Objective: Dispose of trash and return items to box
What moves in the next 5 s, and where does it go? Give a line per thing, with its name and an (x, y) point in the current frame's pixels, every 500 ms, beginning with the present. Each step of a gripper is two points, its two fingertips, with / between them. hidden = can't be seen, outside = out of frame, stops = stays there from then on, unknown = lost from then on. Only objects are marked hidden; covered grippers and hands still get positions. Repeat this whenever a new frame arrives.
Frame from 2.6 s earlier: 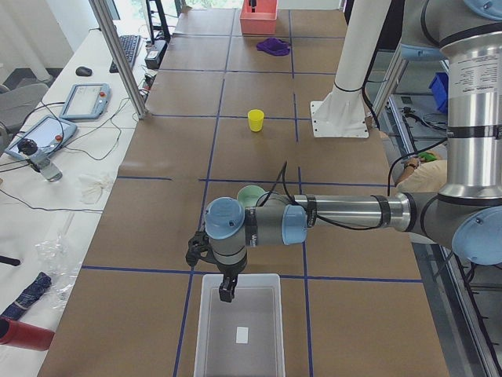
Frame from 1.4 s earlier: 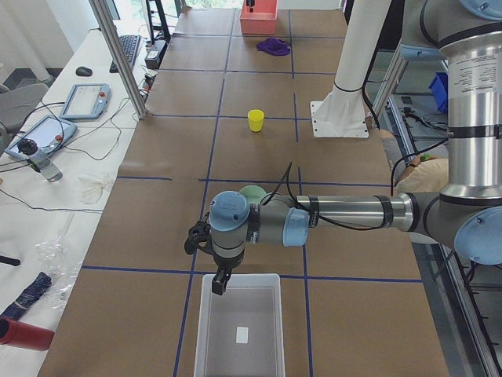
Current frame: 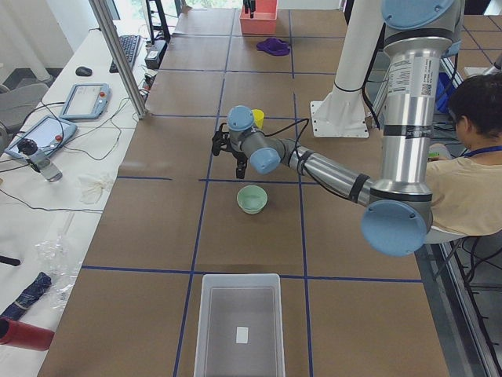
yellow cup: (256, 120) (256, 120) (256, 120) (255, 119) (253, 115) (250, 110) (243, 110) (223, 123) (203, 136) (192, 157) (198, 192)
left gripper: (240, 178)/(241, 174) (252, 146)/(252, 142) (256, 135)/(256, 130) (257, 127)/(257, 123) (255, 122)/(255, 117) (253, 117)/(253, 112) (245, 117)/(245, 112) (223, 130)/(225, 125) (202, 144)/(204, 139) (189, 166)/(192, 160) (193, 202)/(196, 196)
right gripper: (251, 18)/(253, 17) (251, 19)/(253, 18) (251, 19)/(253, 18) (251, 19)/(253, 18) (251, 20)/(253, 20) (252, 22)/(253, 21) (254, 24)/(255, 23) (261, 28)/(263, 27) (269, 32)/(270, 31) (273, 37)/(275, 35) (272, 41)/(274, 40)

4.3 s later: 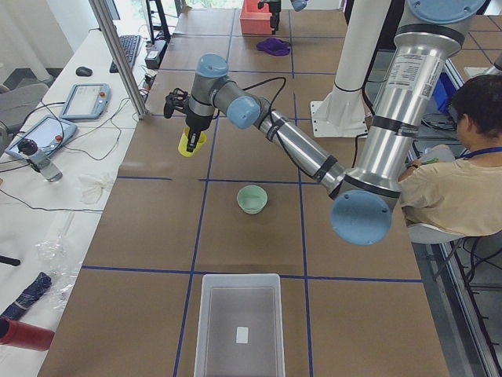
yellow cup: (191, 143) (192, 176) (209, 215) (228, 254) (241, 289) (249, 316) (249, 309) stops
purple cloth: (274, 46) (274, 46) (273, 47) (272, 48) (265, 42) (253, 29) (245, 8) hidden hidden hidden (264, 14)
left gripper: (190, 152)/(192, 146) (188, 185)/(191, 180) (203, 225)/(206, 219) (221, 265)/(224, 259) (236, 306)/(239, 298) (246, 339)/(248, 329) (229, 323)/(233, 313) (212, 274)/(215, 267) (203, 237)/(205, 231) (216, 228)/(218, 222) (228, 222)/(229, 216)
right gripper: (273, 35)/(275, 33) (272, 40)/(275, 38) (272, 41)/(274, 40) (271, 42)/(273, 41) (265, 32)/(267, 32) (257, 17)/(260, 16) outside outside outside outside outside

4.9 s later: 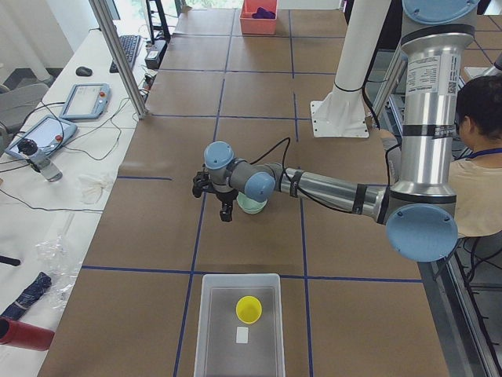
pale green bowl: (252, 200) hidden hidden hidden hidden (236, 218) (237, 272) (238, 326) (239, 364) stops
left gripper: (226, 221)/(227, 215) (234, 223)/(236, 218) (242, 225)/(245, 220) (242, 213)/(244, 208) (239, 210)/(240, 206) (231, 232)/(232, 227) outside outside outside outside outside

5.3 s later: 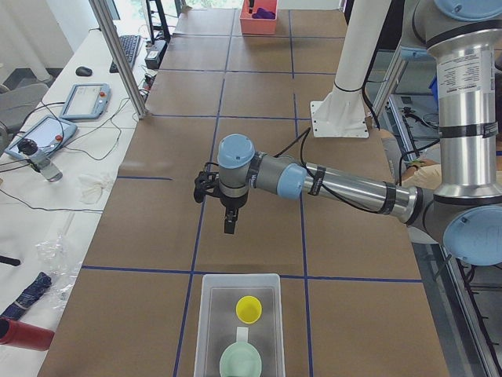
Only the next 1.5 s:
left gripper: (229, 233)/(230, 229) (229, 242)/(230, 237) (228, 250)/(230, 245) (228, 257)/(231, 252)

